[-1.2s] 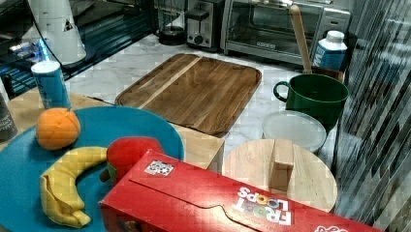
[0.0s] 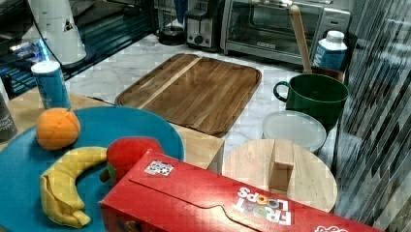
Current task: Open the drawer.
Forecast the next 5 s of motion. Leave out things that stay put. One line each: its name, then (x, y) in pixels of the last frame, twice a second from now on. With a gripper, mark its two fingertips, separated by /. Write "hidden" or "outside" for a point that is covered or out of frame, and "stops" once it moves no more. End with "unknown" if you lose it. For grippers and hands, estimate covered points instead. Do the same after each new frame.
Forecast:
wooden drawer with black handle: (118, 155) (118, 155) (118, 155) (118, 155) (118, 155) (118, 155) (120, 153) (122, 151) (130, 142) (147, 124) (163, 105)
black robot gripper: (146, 0)/(180, 17) (140, 41)/(171, 41) (138, 69)/(168, 58) (142, 79)/(173, 68) (138, 100)/(169, 89) (134, 121)/(165, 111) (136, 123)/(168, 113) (140, 120)/(172, 110) (151, 112)/(180, 104) (173, 96)/(195, 91) (195, 81)/(210, 78)

